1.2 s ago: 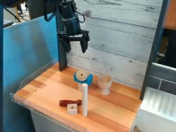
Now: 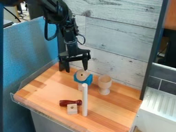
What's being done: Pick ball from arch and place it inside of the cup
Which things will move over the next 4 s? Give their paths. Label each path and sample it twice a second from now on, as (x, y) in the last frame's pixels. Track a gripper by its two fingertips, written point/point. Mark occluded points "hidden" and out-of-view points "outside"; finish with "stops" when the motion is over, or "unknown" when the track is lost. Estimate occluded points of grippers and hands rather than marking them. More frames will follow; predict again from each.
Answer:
wooden ball with hole: (82, 75) (82, 75) (82, 75) (82, 75) (82, 75) (84, 71) (99, 68) (108, 72) (107, 74)
black robot gripper: (68, 72)/(86, 70) (69, 73)/(86, 69) (70, 74)/(86, 68) (72, 77)/(87, 71) (75, 79)/(89, 73) (77, 76)/(91, 71) (92, 72)/(107, 69) (101, 76)/(116, 74) (100, 78)/(115, 76)

